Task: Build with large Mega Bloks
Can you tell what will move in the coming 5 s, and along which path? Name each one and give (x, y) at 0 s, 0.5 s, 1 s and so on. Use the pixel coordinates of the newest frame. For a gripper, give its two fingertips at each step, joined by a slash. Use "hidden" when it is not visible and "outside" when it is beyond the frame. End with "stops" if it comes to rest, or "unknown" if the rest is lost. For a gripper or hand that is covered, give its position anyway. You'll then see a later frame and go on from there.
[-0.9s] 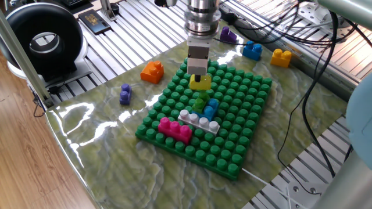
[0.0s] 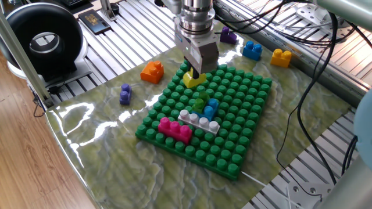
yellow-green block: (194, 78) (195, 82) (194, 81) (196, 80) (198, 81) (199, 85) (201, 88) (200, 90) (201, 91) (201, 93) (201, 95)
gripper: (191, 75)/(190, 73) (191, 79)/(189, 78) (191, 79)/(189, 78) (196, 77)/(194, 76) (194, 78)/(192, 77) (200, 77)/(198, 76) (202, 82)/(200, 81) (198, 88)/(196, 87) (200, 88)/(197, 87) (199, 90)/(197, 89) (202, 94)/(199, 93)

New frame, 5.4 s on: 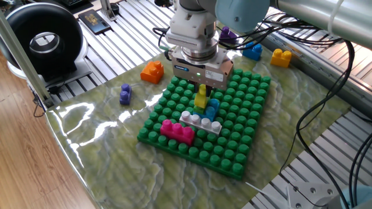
gripper: (201, 94)/(199, 93) (202, 94)/(200, 94) (201, 94)/(199, 93) (198, 93)/(195, 92) (197, 95)/(195, 94) (199, 93)/(197, 92) (198, 94)/(196, 93) (198, 94)/(196, 94) (198, 96)/(196, 95) (209, 98)/(183, 85) (206, 91)/(189, 79)

